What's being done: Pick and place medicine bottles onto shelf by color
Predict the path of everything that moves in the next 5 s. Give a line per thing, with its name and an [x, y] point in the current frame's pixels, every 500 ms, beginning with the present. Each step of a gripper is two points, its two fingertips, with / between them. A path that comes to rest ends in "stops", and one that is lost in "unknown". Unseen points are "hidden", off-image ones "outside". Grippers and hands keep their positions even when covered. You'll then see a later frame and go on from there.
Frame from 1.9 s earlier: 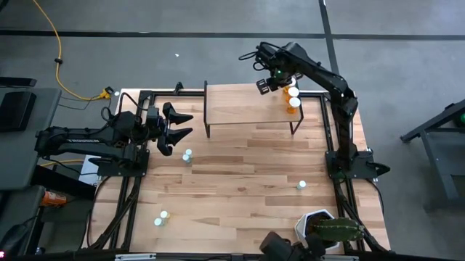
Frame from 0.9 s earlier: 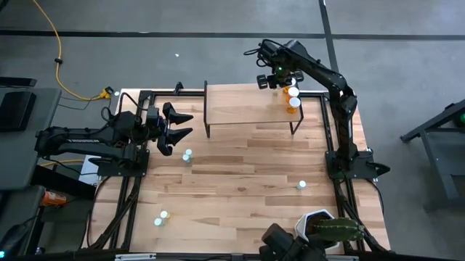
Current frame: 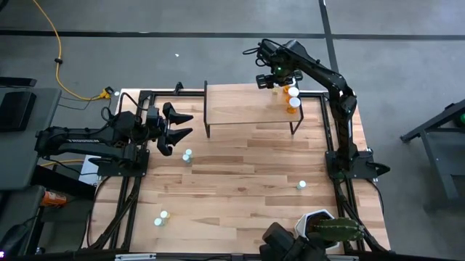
robot's left gripper: [193, 117]/[193, 128] [193, 117]/[193, 128] [193, 117]/[193, 128] [193, 117]/[193, 128] [193, 116]/[193, 127] [195, 126]/[194, 137] [187, 136]/[193, 145] [184, 146]/[195, 153] [186, 148]/[196, 154] [188, 150]/[194, 154] [189, 151]/[194, 153]
robot's right gripper: [272, 89]/[280, 87] [274, 85]/[282, 83] [262, 103]/[268, 97] [262, 144]/[264, 133] [271, 160]/[272, 154] [266, 148]/[265, 141] stops

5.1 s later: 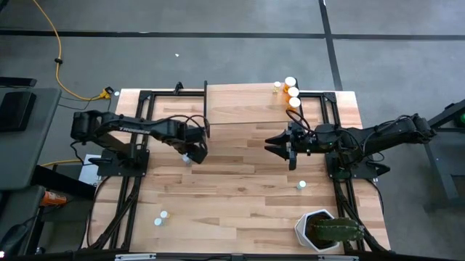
robot's left gripper: [190, 151]/[194, 154] [190, 137]/[193, 141] [219, 119]/[222, 124] [243, 107]/[245, 112] [241, 106]/[243, 111] [240, 106]/[243, 112] [243, 97]/[247, 105] [239, 87]/[241, 90] [221, 96]/[221, 96] [178, 119]/[178, 119] [173, 117]/[173, 117]
robot's right gripper: [265, 147]/[265, 141] [265, 145]/[265, 140] [269, 137]/[268, 130] [269, 127]/[270, 121] [269, 126]/[271, 120] [269, 127]/[270, 120] [269, 127]/[270, 120] [268, 127]/[270, 121] [268, 130]/[269, 124] [251, 129]/[258, 118] [235, 114]/[245, 104]

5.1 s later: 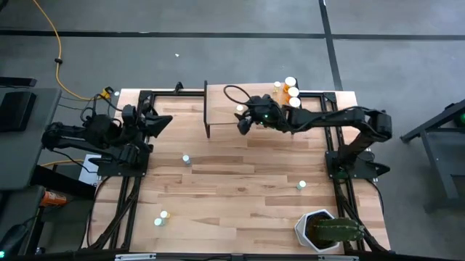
robot's right gripper: [235, 113]/[244, 104] [233, 110]/[241, 102] [234, 110]/[238, 106] [241, 109]/[244, 105] [273, 97]/[277, 95] [272, 93]/[277, 91] stops

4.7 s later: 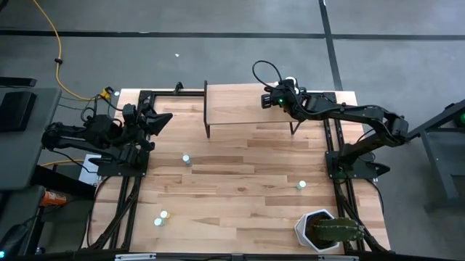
robot's left gripper: [173, 115]/[173, 115] [173, 115]/[173, 115] [173, 117]/[173, 117] [173, 117]/[173, 117] [174, 118]/[174, 118] [176, 118]/[176, 121] [171, 180]/[169, 192] [160, 200]/[166, 211] [162, 211]/[171, 219] stops
robot's right gripper: [272, 91]/[278, 89] [271, 91]/[279, 89] [268, 85]/[275, 83] [245, 112]/[247, 107] [256, 140]/[254, 133] [257, 138]/[256, 130] [257, 138]/[256, 131] [256, 140]/[255, 132] stops

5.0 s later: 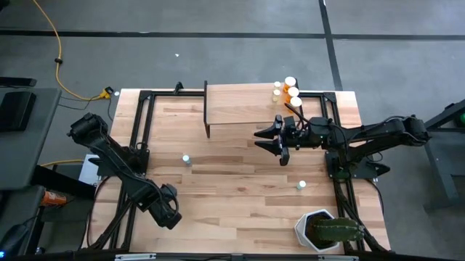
small yellow bottle with white cap: hidden hidden hidden hidden hidden hidden hidden hidden hidden [198, 170] [204, 160]
robot's left gripper: [161, 212]/[168, 219] [161, 213]/[167, 218] [166, 209]/[170, 214] [164, 207]/[169, 213] [161, 208]/[168, 217] [160, 211]/[168, 220] [162, 212]/[167, 218] [163, 213]/[166, 217] [174, 198]/[176, 202] [196, 163]/[197, 168] [204, 146]/[205, 152]
robot's right gripper: [255, 142]/[254, 135] [255, 143]/[254, 136] [254, 143]/[254, 136] [254, 144]/[254, 136] [254, 143]/[254, 136] [254, 143]/[254, 136] [254, 143]/[254, 136] [254, 143]/[254, 136] [253, 144]/[252, 137] [238, 159]/[238, 153] [218, 160]/[218, 146]

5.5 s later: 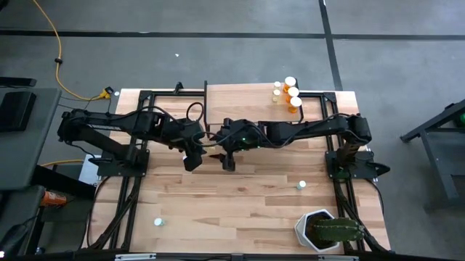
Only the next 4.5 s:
small yellow bottle with white cap: [209, 149] [211, 147] [211, 147] [211, 147] hidden [264, 128] [268, 120] [274, 110] [277, 105] [275, 105]
robot's left gripper: [204, 147]/[206, 152] [207, 147]/[209, 152] [208, 146]/[209, 151] [207, 146]/[209, 152] [205, 147]/[206, 156] [199, 131]/[202, 140] [210, 131]/[211, 139] [212, 120]/[214, 127] [225, 131]/[227, 138] [226, 133]/[228, 140]
robot's right gripper: [209, 157]/[210, 141] [209, 156]/[209, 143] [209, 153]/[209, 146] [209, 152]/[209, 146] [217, 152]/[217, 147] [259, 142]/[260, 137] [268, 117]/[272, 114] [269, 115]/[274, 113] [274, 107]/[278, 105] [271, 107]/[276, 105]

